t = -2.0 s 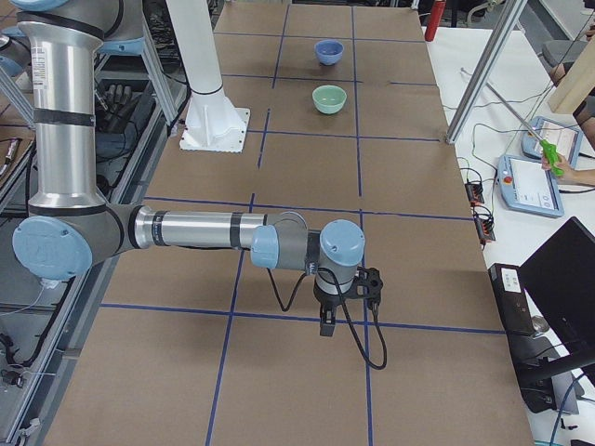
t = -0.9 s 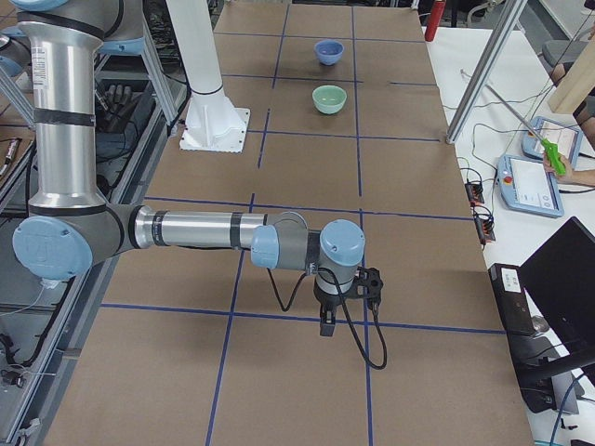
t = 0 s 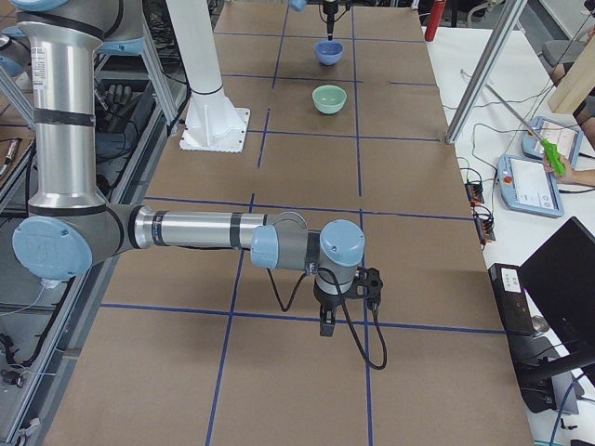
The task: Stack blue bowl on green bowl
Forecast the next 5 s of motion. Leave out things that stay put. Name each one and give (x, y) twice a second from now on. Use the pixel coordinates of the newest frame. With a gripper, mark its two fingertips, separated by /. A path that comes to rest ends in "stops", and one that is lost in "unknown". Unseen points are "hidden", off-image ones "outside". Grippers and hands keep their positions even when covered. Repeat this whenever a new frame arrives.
blue bowl: (329, 52) (329, 52) (329, 52) (329, 51) (330, 44) (330, 37) (340, 19) (336, 45) (332, 72) (329, 84) (329, 89)
robot's left gripper: (330, 37)/(329, 45) (329, 42)/(328, 50) (327, 47)/(326, 53) (327, 50)/(326, 54) (326, 50)/(326, 51) (330, 36)/(330, 37) (339, 17)/(339, 18) (333, 39)/(333, 39) (326, 69)/(326, 70) (325, 81)/(325, 82) (324, 80)/(326, 84)

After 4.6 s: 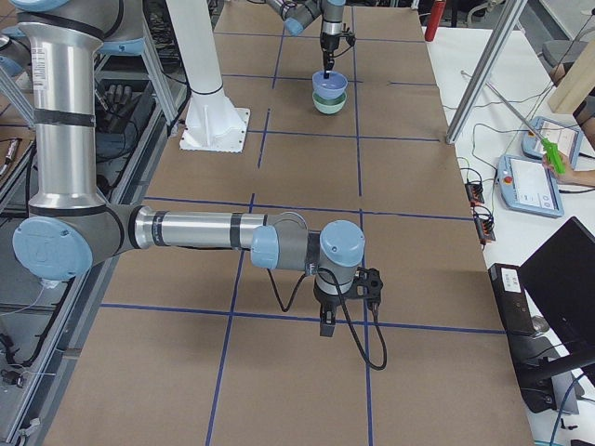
robot's left gripper: (325, 81)/(325, 82) (324, 78)/(326, 83) (334, 64)/(337, 70) (349, 38)/(346, 45) (350, 8)/(344, 17) outside/(330, 8) outside/(324, 7) stops

